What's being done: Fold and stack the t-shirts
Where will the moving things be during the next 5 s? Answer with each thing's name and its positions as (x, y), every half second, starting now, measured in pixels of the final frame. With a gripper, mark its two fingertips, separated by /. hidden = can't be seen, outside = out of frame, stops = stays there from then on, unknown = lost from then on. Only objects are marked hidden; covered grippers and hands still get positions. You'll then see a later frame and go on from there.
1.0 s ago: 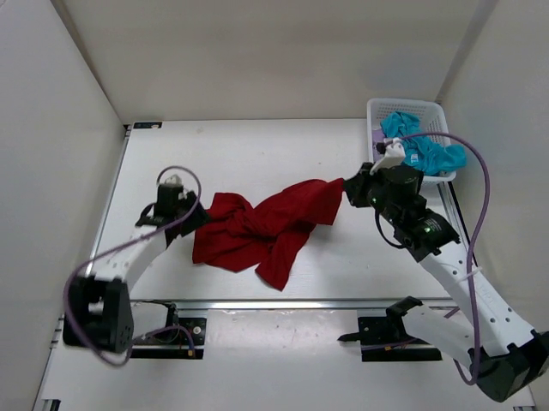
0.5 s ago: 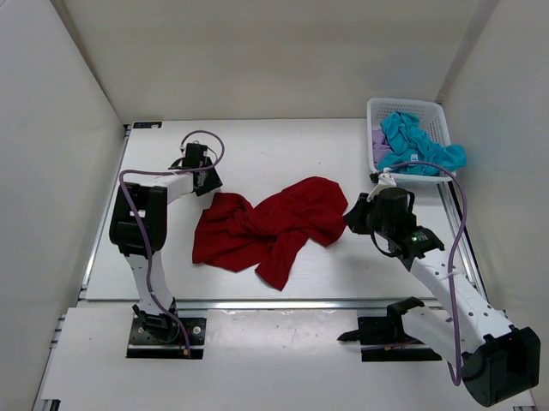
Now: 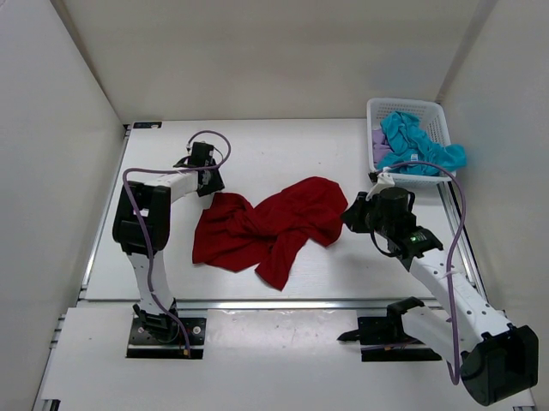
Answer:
red t-shirt: (269, 229) (269, 229) (263, 210) (252, 150) (264, 159) (272, 177) (278, 190) (278, 189) (275, 175) (273, 165) (274, 176)
robot's left gripper: (210, 192)/(219, 189) (217, 194)/(217, 194) (220, 143)/(220, 143) (127, 53)/(127, 53) (162, 223)/(165, 216) (176, 230)/(183, 222) (181, 227)/(185, 221) (181, 218)/(181, 218) (174, 195)/(174, 195) (128, 80)/(128, 80) (171, 106)/(171, 106)
robot's right gripper: (341, 216)/(343, 216) (338, 214)/(340, 214) (330, 157)/(332, 158) (367, 56)/(369, 56) (346, 259)/(348, 260) (343, 247)/(345, 248) (343, 246)/(345, 246) (349, 248)/(351, 249) (358, 219)/(360, 219) (394, 63)/(397, 64) (360, 67)/(362, 67)

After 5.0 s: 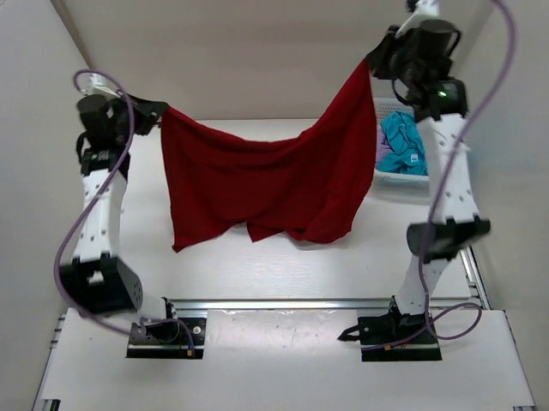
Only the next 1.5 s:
red t-shirt: (274, 176) (270, 183) (265, 189) (260, 195)
robot's left gripper: (165, 104)/(165, 104) (124, 37)/(124, 37) (136, 100)/(136, 100) (165, 226)/(165, 226)
robot's right gripper: (368, 56)/(370, 57) (382, 14)/(384, 14) (400, 100)/(402, 100) (359, 243)/(361, 243)

